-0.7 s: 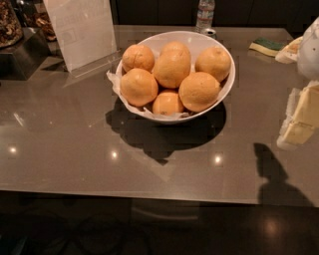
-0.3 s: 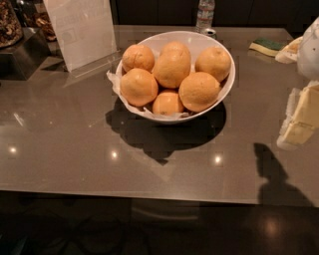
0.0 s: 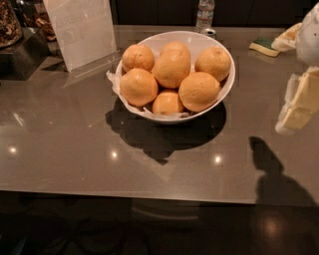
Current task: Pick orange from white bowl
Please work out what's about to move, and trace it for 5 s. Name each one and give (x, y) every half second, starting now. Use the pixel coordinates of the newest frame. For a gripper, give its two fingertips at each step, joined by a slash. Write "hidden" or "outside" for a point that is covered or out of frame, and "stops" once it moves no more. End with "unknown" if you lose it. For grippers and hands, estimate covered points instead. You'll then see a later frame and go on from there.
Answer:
robot gripper: (282, 130)/(274, 46) (274, 99)/(259, 25) (263, 88)/(247, 19) (250, 86)/(236, 21) (237, 85)/(224, 23) (230, 79)/(222, 36) (226, 77)/(218, 35) (223, 77)/(213, 31) (218, 77)/(209, 34) (220, 82)/(211, 41) (219, 87)/(211, 46)

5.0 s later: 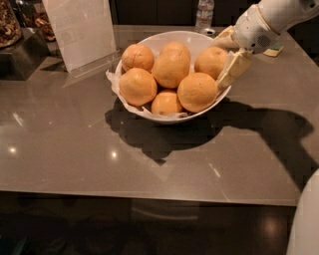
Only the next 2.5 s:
orange: (212, 64) (211, 64) (211, 64) (213, 57) (226, 43) (237, 34)
robot gripper: (219, 87)/(211, 46) (218, 85)/(211, 49) (217, 84)/(211, 51) (215, 78)/(213, 43) (222, 67)/(227, 27) (231, 61)/(239, 16)

